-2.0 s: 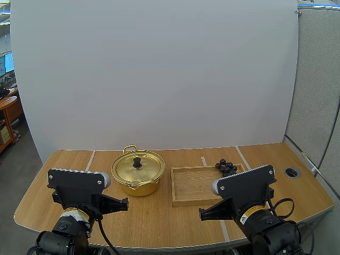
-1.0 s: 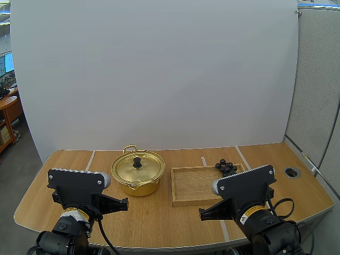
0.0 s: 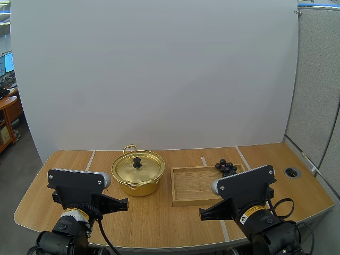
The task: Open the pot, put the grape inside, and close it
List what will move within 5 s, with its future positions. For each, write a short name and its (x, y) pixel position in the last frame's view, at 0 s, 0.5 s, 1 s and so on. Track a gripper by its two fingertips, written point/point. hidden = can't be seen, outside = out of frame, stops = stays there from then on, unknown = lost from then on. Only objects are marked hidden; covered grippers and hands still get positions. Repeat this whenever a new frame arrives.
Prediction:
left gripper: (92, 192)/(96, 193) (92, 192)/(96, 193) (82, 171)/(85, 172) (71, 150)/(75, 150) (62, 134)/(66, 134) (57, 137)/(62, 138) (98, 121)/(101, 122) (115, 112)/(118, 113) (122, 124)/(126, 126) (124, 135)/(131, 138) (123, 140)/(137, 143)
right gripper: (229, 200)/(232, 199) (228, 199)/(232, 199) (235, 180)/(238, 180) (241, 162)/(245, 162) (248, 148)/(252, 148) (258, 157)/(262, 157) (255, 155)/(259, 155) (238, 145)/(241, 145) (231, 152)/(244, 151) (225, 158)/(254, 155) (224, 158)/(255, 155)

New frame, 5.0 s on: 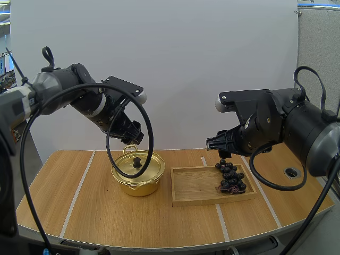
gold pot lid with black knob: (138, 167) (138, 167) (138, 167) (138, 167) (138, 167) (138, 160) (136, 129) (127, 64) (114, 13) (109, 3) (109, 3)
left gripper: (123, 140)/(137, 143) (127, 140)/(141, 145) (130, 152)/(142, 156) (132, 160)/(143, 163) (134, 162)/(141, 164) (134, 156)/(140, 158) (132, 125)/(139, 127) (121, 59)/(128, 62) outside outside outside
right gripper: (224, 158)/(255, 155) (224, 158)/(255, 155) (224, 158)/(255, 155) (224, 158)/(255, 155) (224, 158)/(255, 155) (224, 158)/(255, 155) (224, 158)/(255, 155) (224, 158)/(255, 155) (224, 158)/(255, 155) (223, 161)/(250, 159) (225, 164)/(249, 163)

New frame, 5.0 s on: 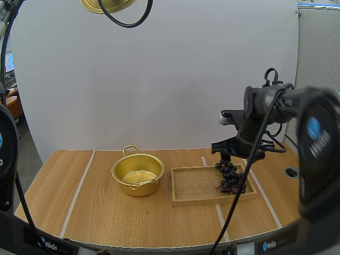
bunch of dark grapes: (231, 178) (231, 178) (231, 178) (231, 178) (232, 178) (232, 171) (232, 163) (233, 155) (210, 132) (162, 134) (140, 146)
right gripper: (225, 164)/(249, 163) (227, 171)/(248, 170) (226, 178)/(242, 176) (226, 181)/(239, 180) (229, 182)/(238, 181) (229, 174)/(238, 173) (229, 163)/(238, 162) (229, 153)/(237, 151) (206, 128)/(215, 127) (158, 130)/(166, 130) (138, 141)/(145, 141)

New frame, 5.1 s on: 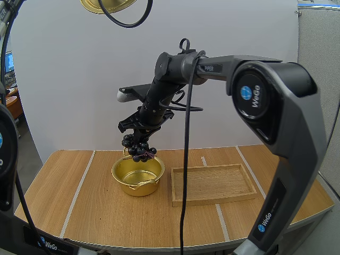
bunch of dark grapes: (138, 148) (139, 159) (140, 169) (140, 173) (136, 173) stops
right gripper: (135, 143)/(142, 143) (136, 156)/(143, 156) (137, 169)/(144, 169) (137, 173)/(145, 172) (132, 170)/(148, 168) (125, 155)/(145, 150) (125, 144)/(138, 142) (127, 150)/(130, 149) (124, 164)/(126, 164) (128, 171)/(131, 171) (134, 167)/(137, 167)

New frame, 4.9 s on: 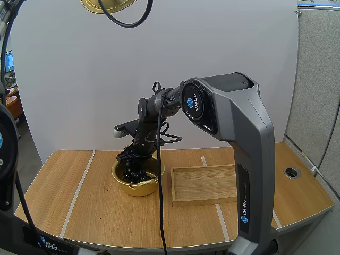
gold pot lid with black knob: (109, 3) (109, 3) (109, 3) (109, 3) (109, 3) (109, 2) (108, 1) (110, 5) (115, 13) (125, 47) (128, 107)
left gripper: outside outside outside outside outside outside outside outside (109, 7)/(117, 10) (120, 42)/(128, 45) (124, 103)/(131, 106)
right gripper: (134, 169)/(137, 169) (135, 159)/(138, 158) (144, 147)/(147, 146) (155, 135)/(158, 134) (173, 134)/(177, 133) (189, 165)/(193, 164) (194, 180)/(198, 179) (206, 174)/(210, 173) (205, 184)/(209, 183) stops

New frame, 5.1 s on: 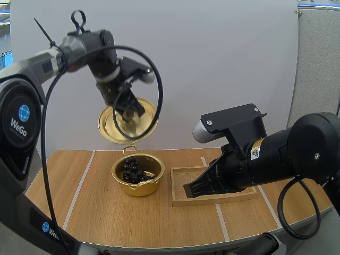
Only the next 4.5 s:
gold pot lid with black knob: (129, 121) (133, 147) (134, 153) (135, 157) stops
left gripper: (124, 116)/(131, 119) (129, 143)/(136, 146) (131, 149)/(137, 152) (132, 153)/(138, 156) (130, 153)/(140, 157) (128, 139)/(143, 146) (126, 110)/(140, 117) (121, 91)/(136, 100) (126, 99)/(140, 107) (131, 123)/(145, 132)

